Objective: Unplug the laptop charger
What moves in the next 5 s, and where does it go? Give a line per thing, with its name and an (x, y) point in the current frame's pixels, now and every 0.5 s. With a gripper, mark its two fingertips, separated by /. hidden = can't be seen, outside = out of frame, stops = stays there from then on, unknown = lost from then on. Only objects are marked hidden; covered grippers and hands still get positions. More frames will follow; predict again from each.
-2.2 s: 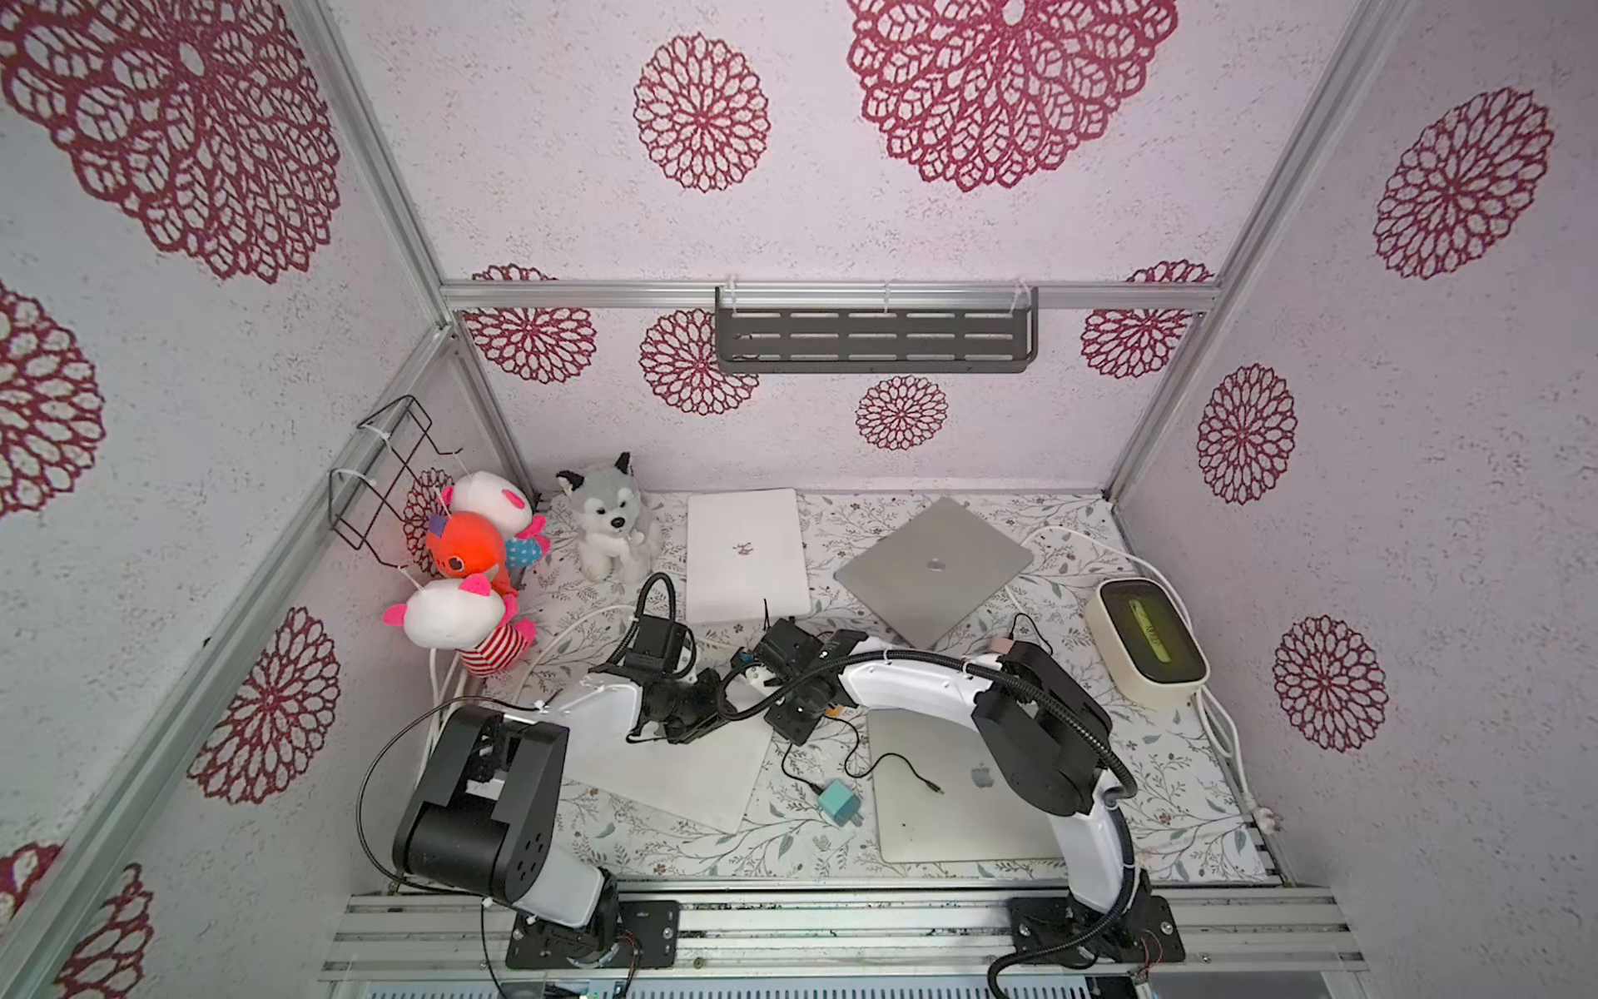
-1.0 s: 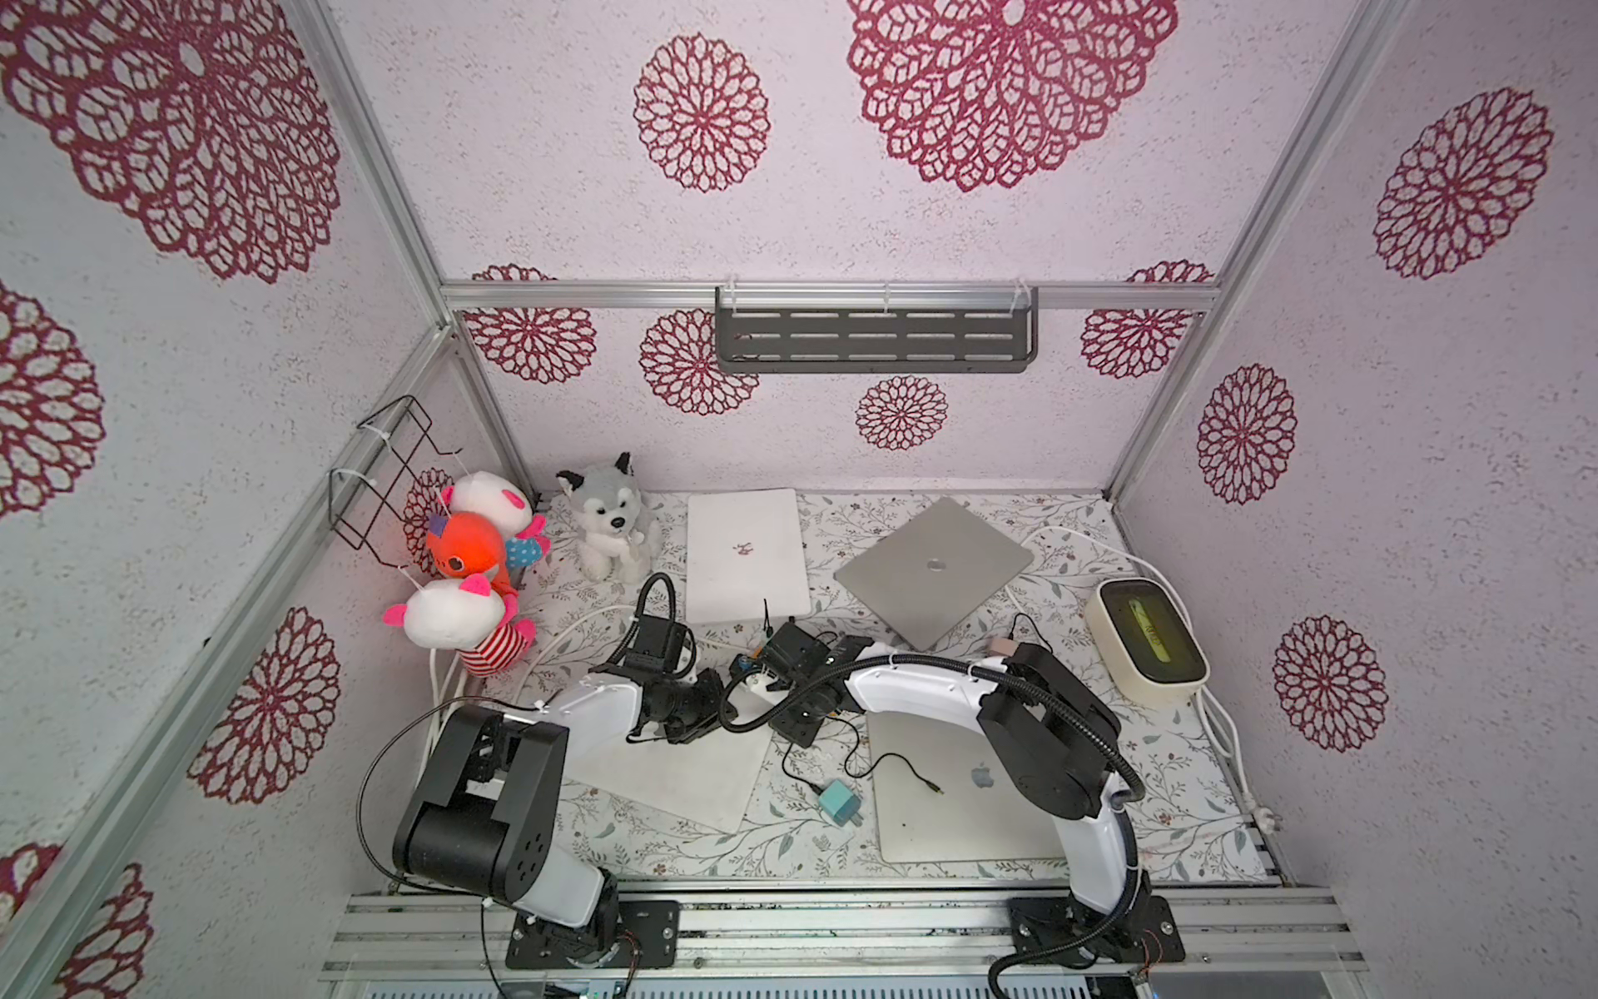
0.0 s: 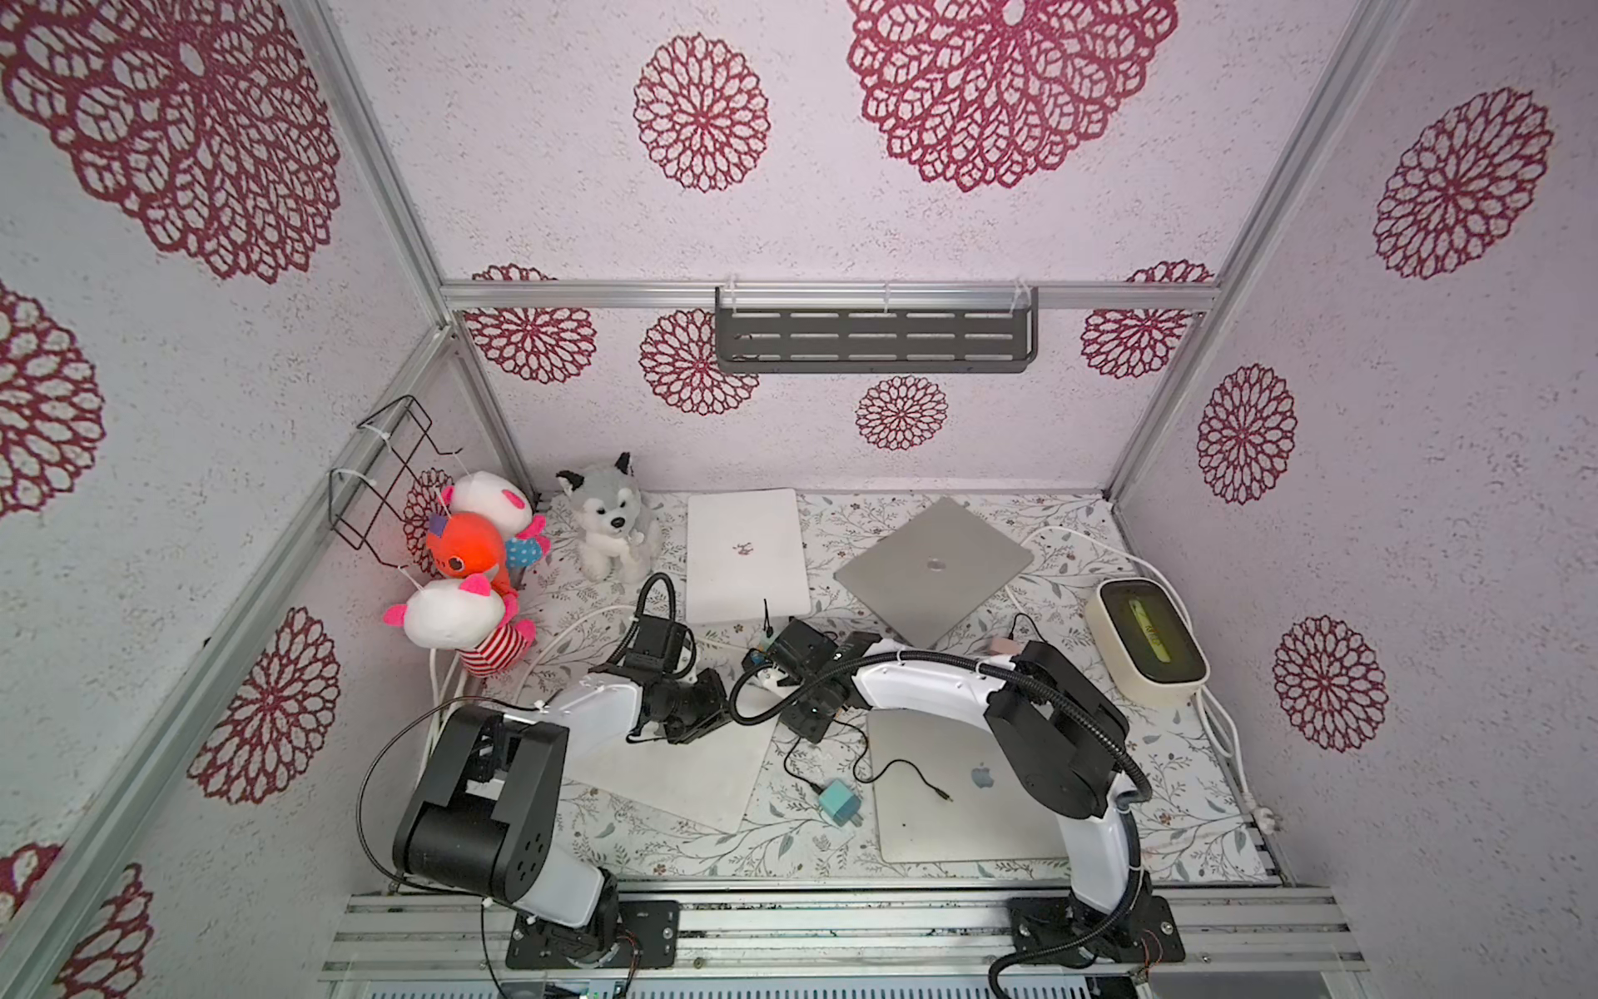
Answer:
robot's left gripper: (731, 718)/(735, 715) (731, 718)/(735, 715) (727, 722)/(731, 719) (727, 718)/(732, 714) (736, 675)/(742, 671) (744, 659)/(752, 653) (754, 651)/(755, 651) stops
robot's right gripper: (800, 716)/(803, 713) (797, 724)/(801, 718) (792, 706)/(797, 699) (798, 702)/(807, 689) (812, 668)/(832, 646) (827, 659)/(850, 638) (817, 668)/(839, 647) (806, 669)/(827, 649) (797, 662)/(814, 645) stops

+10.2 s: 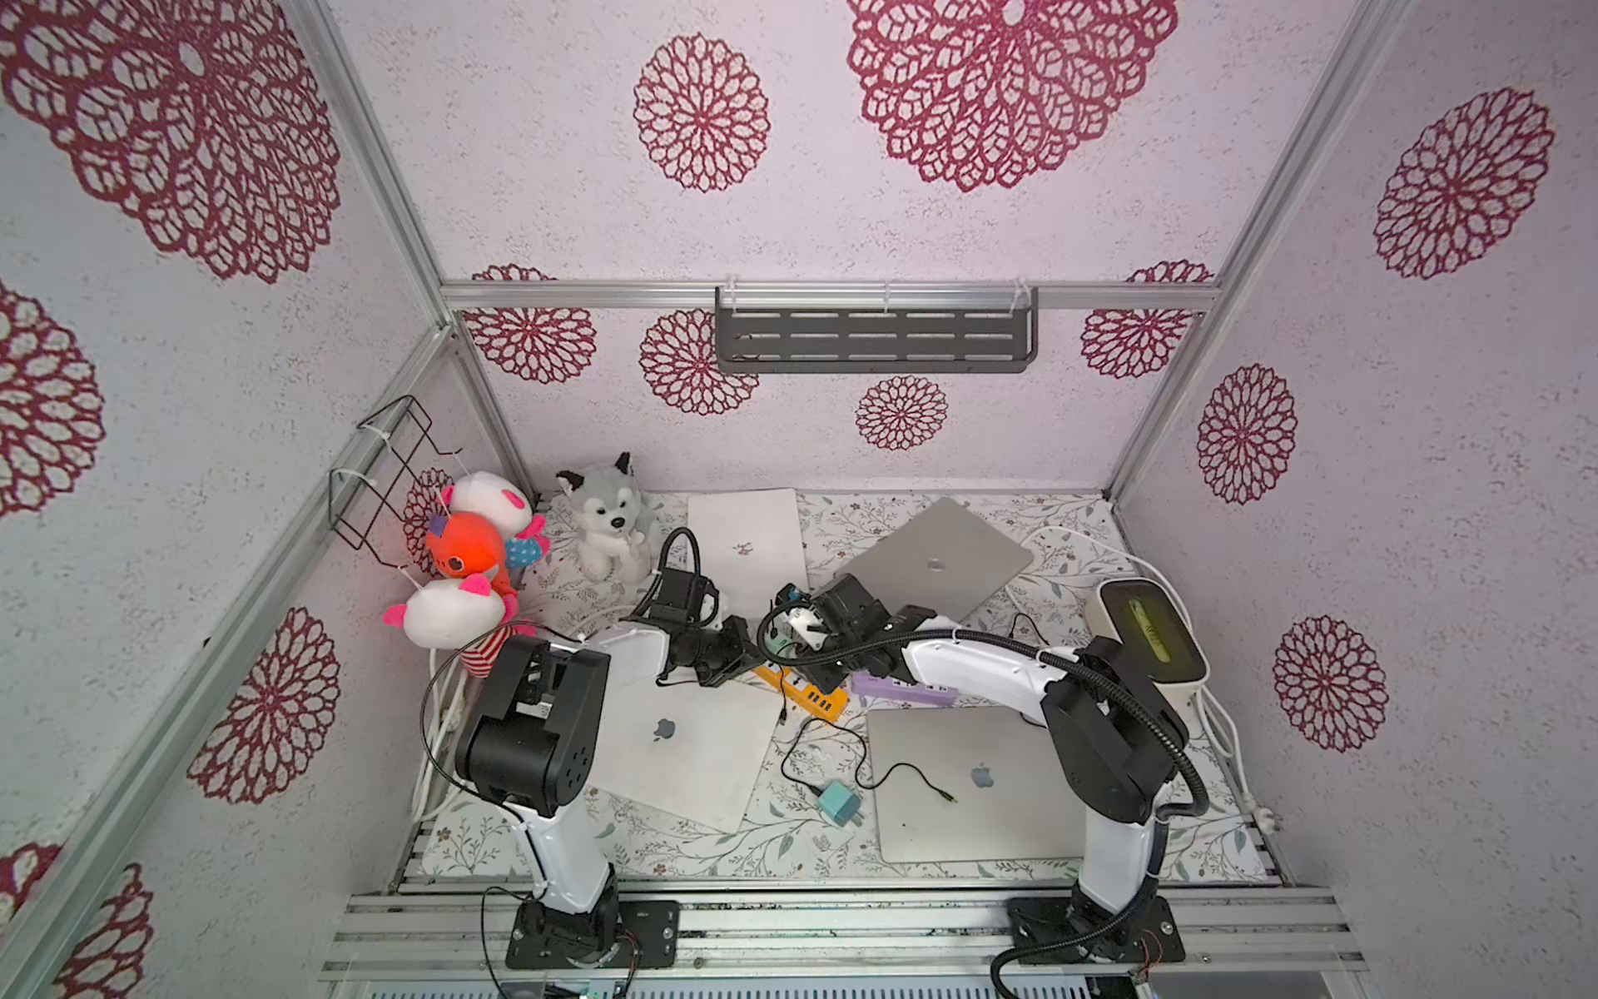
black charging cable plug: (784, 717) (784, 717) (784, 717) (784, 717) (784, 715) (786, 694) (810, 673) (839, 652) stops
robot's right gripper: (799, 665)/(810, 655) (800, 665)/(810, 654) (800, 665)/(811, 655) (803, 665)/(813, 655) (801, 663)/(811, 652) (809, 653)/(820, 642) (843, 632)/(855, 623) (868, 620)/(880, 613) (868, 631)/(879, 628) (866, 635)/(877, 633) (866, 643)/(889, 642)

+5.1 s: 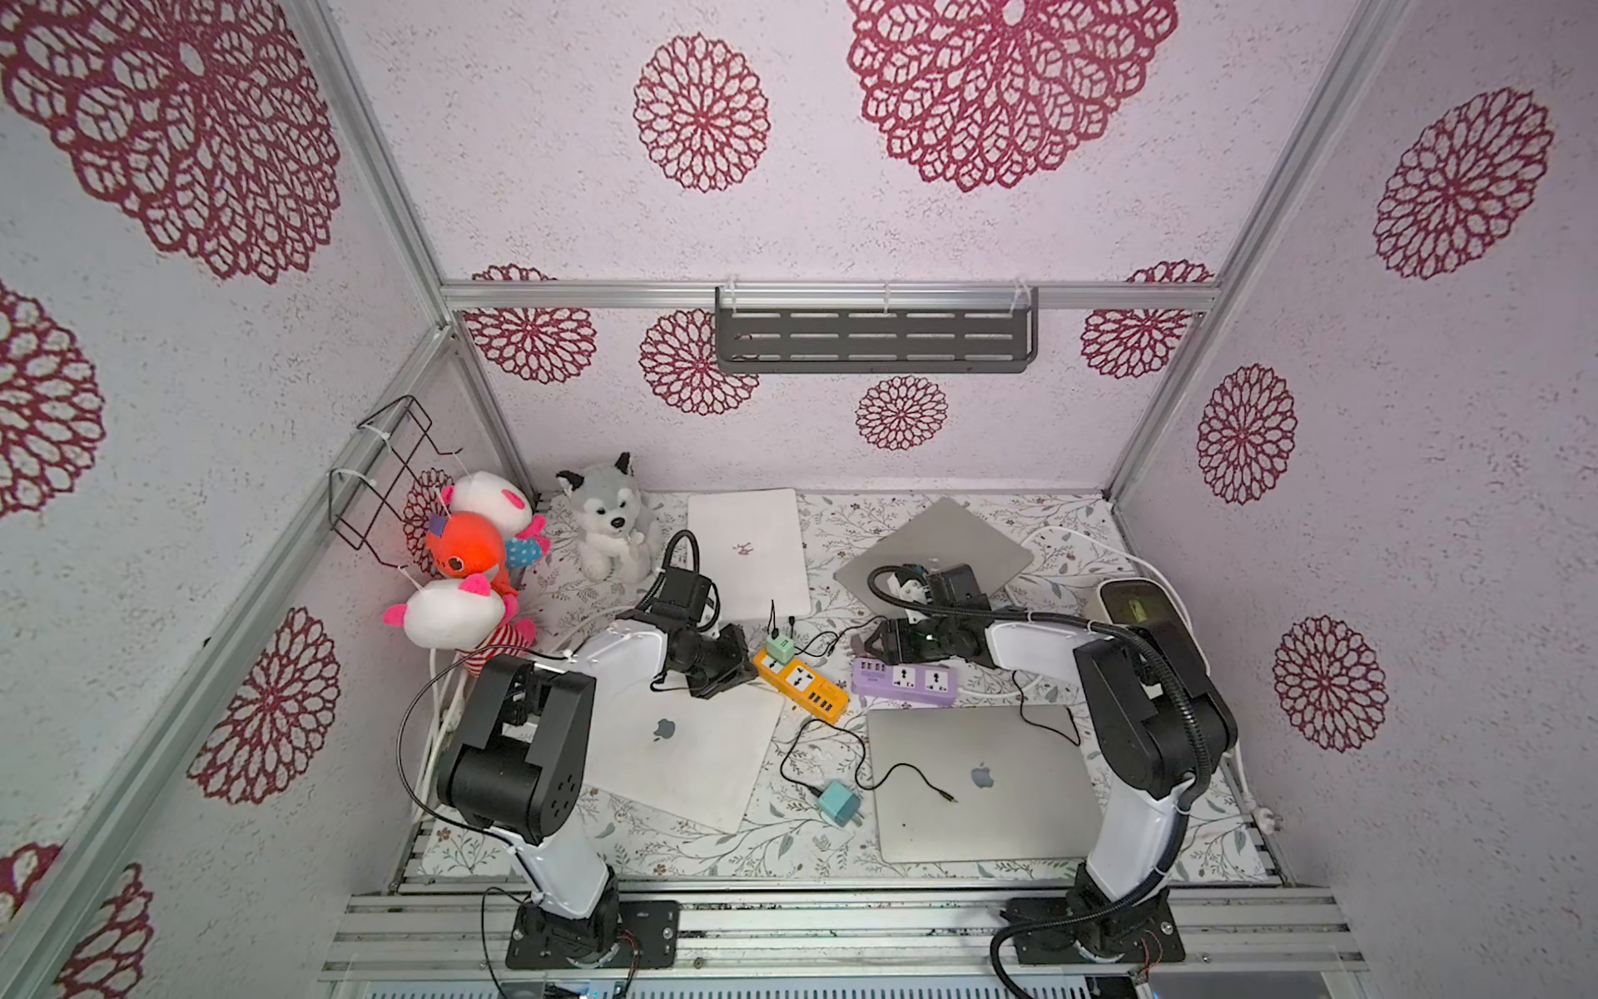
robot's left gripper: (756, 675)/(756, 675) (748, 661)/(749, 661) (721, 616)/(722, 615) (698, 612)/(698, 612) (698, 618)/(699, 617) (700, 620)/(700, 619) (700, 621)/(701, 621) (700, 622)/(701, 622) (701, 623)/(701, 623) (704, 619)/(704, 619) (710, 602)/(711, 602)
robot's right gripper: (868, 645)/(892, 644) (891, 620)/(922, 621) (832, 592)/(863, 594) (802, 601)/(825, 602) (787, 607)/(802, 606) stops

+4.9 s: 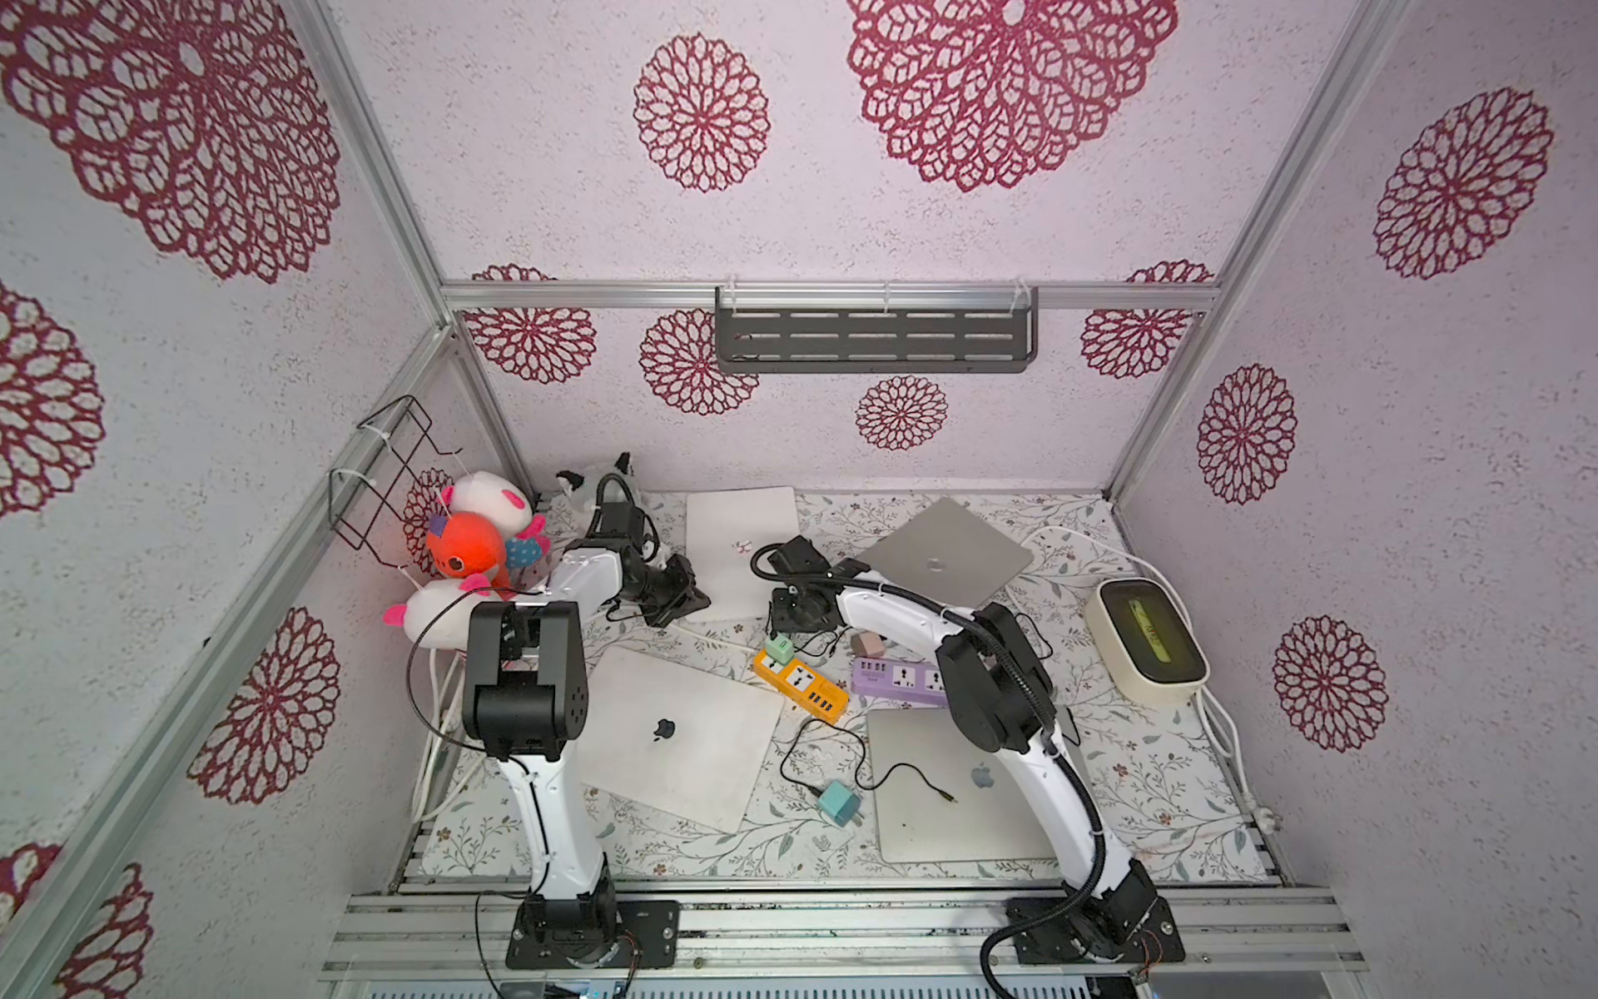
robot's left gripper: (707, 602)/(707, 602) (728, 585)/(728, 585) (735, 593)/(735, 593) (737, 594)/(737, 594) (736, 596)/(737, 596) (736, 598)/(737, 597) (736, 598)/(737, 597) (736, 598)/(737, 597) (735, 600)/(735, 600) (729, 609)/(730, 608) (734, 625)/(735, 625)
robot's right gripper: (789, 616)/(795, 616) (790, 616)/(794, 616) (790, 616)/(793, 616) (788, 618)/(791, 618) (788, 617)/(791, 617) (788, 619)/(791, 619) (793, 623)/(797, 623) (795, 625)/(799, 625) (800, 624)/(813, 624) (814, 609)/(836, 609) (825, 622)/(850, 617)

